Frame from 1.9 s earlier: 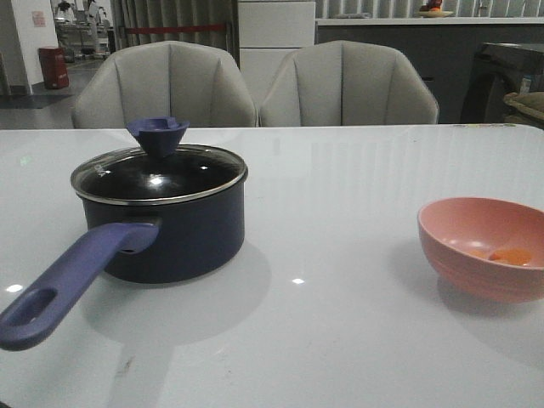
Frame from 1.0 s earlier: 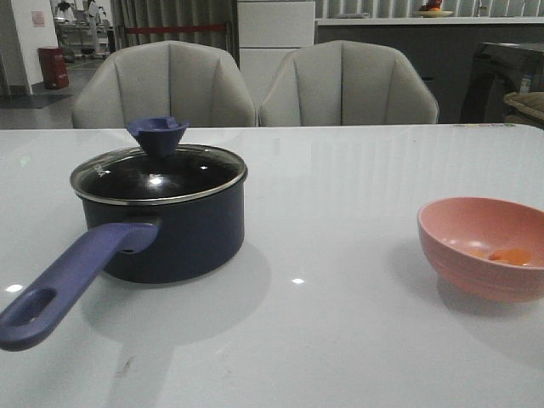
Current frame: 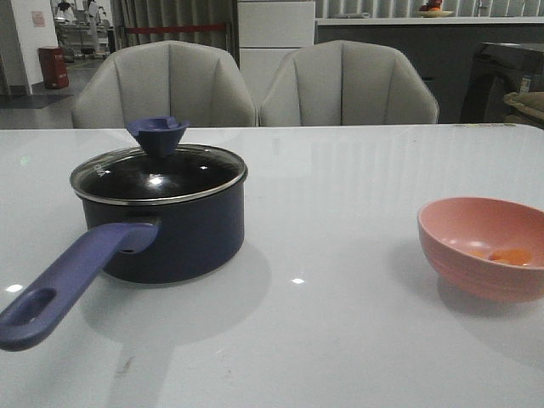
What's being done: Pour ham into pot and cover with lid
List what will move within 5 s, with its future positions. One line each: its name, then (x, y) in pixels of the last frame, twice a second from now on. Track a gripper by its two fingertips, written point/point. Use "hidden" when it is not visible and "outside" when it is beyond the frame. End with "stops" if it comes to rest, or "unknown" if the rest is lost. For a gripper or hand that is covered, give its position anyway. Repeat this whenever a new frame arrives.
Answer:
glass lid with blue knob: (159, 168) (159, 168) (159, 168) (159, 168) (159, 168) (159, 168) (159, 168) (159, 168) (159, 168) (153, 157) (106, 114)
left gripper: outside outside (21, 25)/(74, 35) (99, 78)/(180, 87) (111, 118)/(189, 127) (118, 141)/(194, 151) (126, 148)/(196, 156) (130, 148)/(195, 156) (131, 148)/(195, 156) (127, 136)/(190, 144) (78, 92)/(144, 99)

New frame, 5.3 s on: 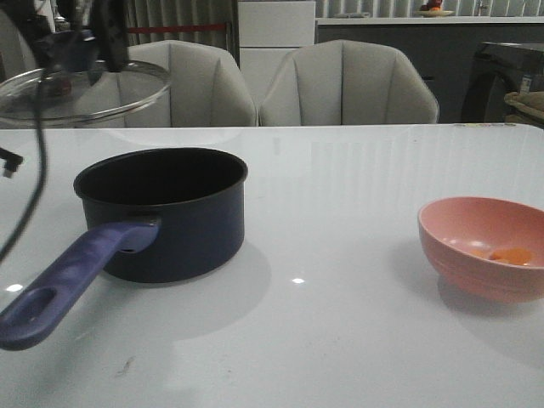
glass lid with blue knob: (78, 88) (2, 175) (10, 221) (15, 250) stops
left gripper: (48, 66)/(117, 72) outside outside (0, 215)/(0, 222) (0, 219)/(0, 228) (0, 221)/(1, 231) outside outside outside outside outside

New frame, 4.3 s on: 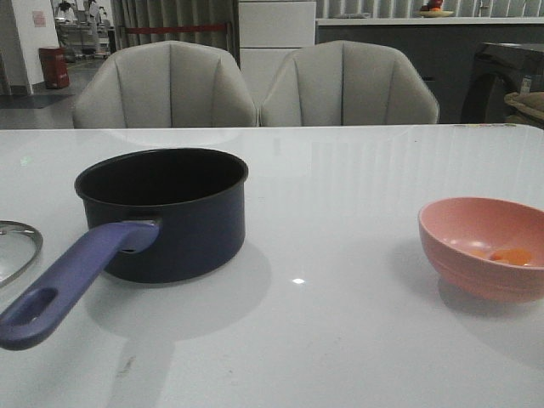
pink bowl: (489, 249) (489, 249) (489, 249) (489, 249) (489, 249) (481, 238) (389, 165) (257, 65) (181, 49) (159, 54) (147, 63)
orange ham slices: (502, 258) (502, 258) (502, 258) (502, 258) (502, 258) (489, 249) (392, 184) (256, 94) (183, 87) (167, 100) (160, 116)
right gripper: outside outside outside outside (532, 240)/(542, 248) (526, 240)/(542, 249) (434, 171)/(456, 181) (299, 68)/(323, 79) (223, 48)/(246, 56) (198, 61)/(220, 69) (181, 80)/(203, 87)

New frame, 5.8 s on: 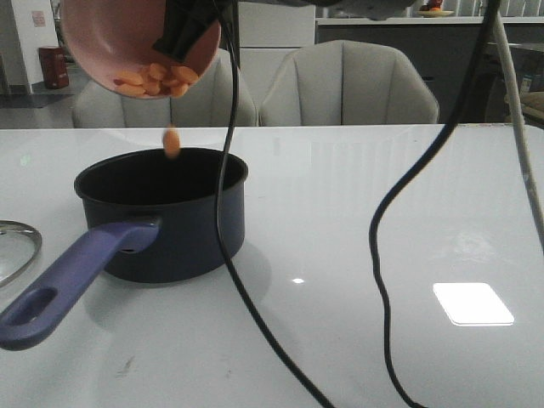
pink bowl: (140, 24) (150, 24) (172, 30) hidden hidden hidden (496, 215) (466, 236) stops
orange ham slices: (156, 82) (175, 174) hidden hidden hidden hidden hidden hidden hidden hidden hidden
right gripper: (167, 55)/(189, 62) (175, 69)/(196, 73) (178, 43)/(201, 53) outside outside outside (533, 215)/(542, 222) (490, 205)/(533, 193) (513, 121)/(542, 119) outside outside

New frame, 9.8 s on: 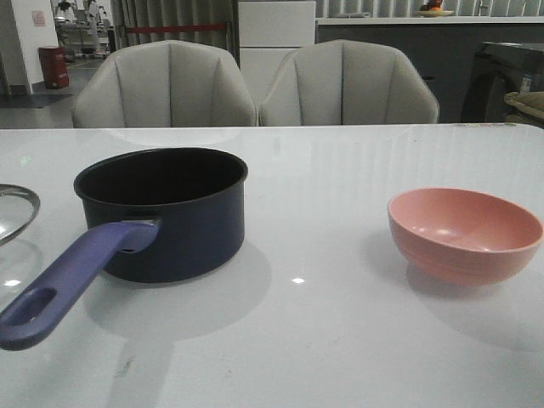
glass lid with blue knob: (14, 213) (16, 120) (87, 107) (143, 135) (145, 145) (148, 154) (151, 161) (154, 164) (157, 167) stops
left gripper: outside outside (50, 90)/(112, 97) (106, 119)/(168, 127) (111, 128)/(173, 136) (116, 138)/(177, 145) (120, 141)/(181, 148) (128, 134)/(189, 138) (134, 128)/(195, 130) outside outside

